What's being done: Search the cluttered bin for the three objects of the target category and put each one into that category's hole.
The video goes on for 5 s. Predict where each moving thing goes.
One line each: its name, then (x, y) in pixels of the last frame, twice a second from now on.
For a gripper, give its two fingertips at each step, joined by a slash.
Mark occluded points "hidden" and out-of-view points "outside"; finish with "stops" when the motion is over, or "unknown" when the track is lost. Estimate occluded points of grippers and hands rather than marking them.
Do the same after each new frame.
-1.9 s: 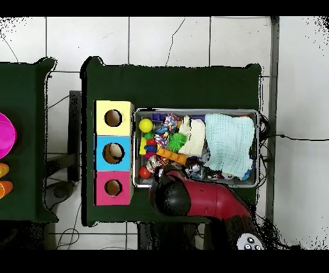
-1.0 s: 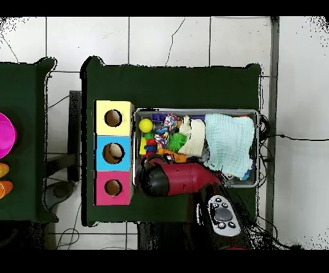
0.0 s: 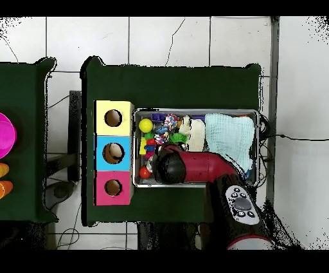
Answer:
gripper: (164, 143)/(174, 142) (171, 141)/(181, 140) (175, 137)/(184, 137) (173, 134)/(183, 134) (176, 131)/(185, 131) (175, 131)/(184, 130) (172, 130)/(181, 129) (172, 130)/(181, 129) (177, 131)/(177, 131) (176, 138)/(177, 138) (191, 151)/(191, 151)

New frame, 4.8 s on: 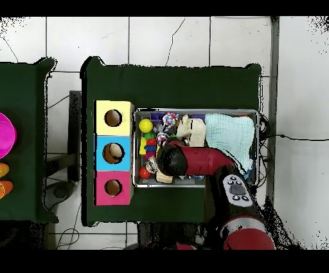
green spiky ball: hidden (192, 156) (194, 156) (195, 156) (196, 160) (197, 163) stops
crumpled multicolored paper: (164, 141) (177, 149) (187, 150) (188, 146) (184, 139) (178, 139) hidden hidden hidden hidden (175, 141)
gripper: (177, 139)/(177, 139) (193, 151)/(193, 151) (204, 148)/(205, 148) (202, 143)/(202, 143) (194, 140)/(204, 140) (194, 136)/(204, 135) (181, 130)/(192, 128) (167, 131)/(178, 128) (168, 131)/(178, 129) (171, 135)/(180, 133) (175, 134)/(185, 133)

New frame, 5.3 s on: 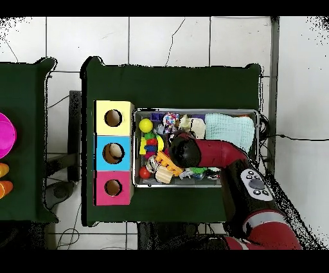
cream cloth: (191, 136) (191, 135) (190, 137) (190, 138) (190, 139) (190, 140) (190, 140) (190, 140) (188, 140) (185, 142) (182, 145)
crumpled multicolored paper: (171, 119) (169, 119) (163, 119) (164, 120) (166, 120) (169, 119) (169, 119) (169, 119) (169, 120) (173, 122) (176, 124)
gripper: (176, 132)/(186, 131) (178, 121)/(187, 120) (176, 111)/(185, 111) (174, 113)/(184, 113) (177, 115)/(186, 115) (182, 117)/(191, 117) (184, 119)/(189, 119) (187, 119)/(187, 119) (185, 123)/(185, 123) (174, 133)/(174, 133) (168, 139)/(168, 139)

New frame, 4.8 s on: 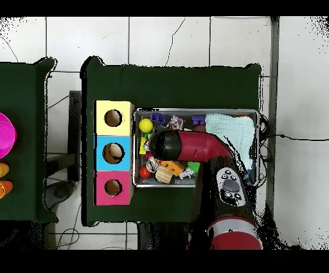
cream cloth: (183, 144) (181, 146) (180, 147) (178, 145) (176, 144) stops
gripper: (172, 135)/(172, 135) (165, 142)/(165, 142) (160, 149)/(164, 149) (155, 152)/(165, 152) (152, 154)/(162, 155) (141, 169)/(151, 170) (138, 173)/(148, 172) (152, 166)/(162, 167) (155, 165)/(165, 165) (154, 167)/(164, 167) (156, 175)/(165, 175)

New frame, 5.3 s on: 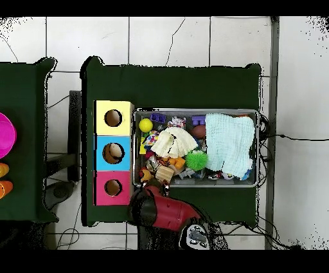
tan toy animal: (146, 176) (139, 177) (138, 176) (138, 174) (137, 172) (137, 170) (137, 170) (137, 170) (139, 168) (141, 161) (141, 161)
gripper: (155, 179)/(165, 180) (147, 181)/(156, 182) (145, 180)/(155, 181) (144, 177)/(154, 179) (142, 176)/(151, 177) (141, 174)/(151, 175) (142, 174)/(151, 174) (140, 174)/(150, 174) (138, 170)/(148, 170) (137, 165)/(148, 165) (137, 164)/(148, 165)

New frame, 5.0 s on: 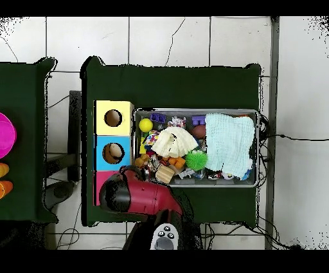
gripper: (137, 165)/(147, 165) (142, 161)/(152, 162) (146, 152)/(155, 153) (143, 150)/(153, 150) (139, 148)/(148, 149) (138, 150)/(148, 152) (141, 152)/(149, 157) (145, 153)/(153, 158) (151, 152)/(158, 159) (147, 153)/(153, 161) (144, 152)/(149, 161)

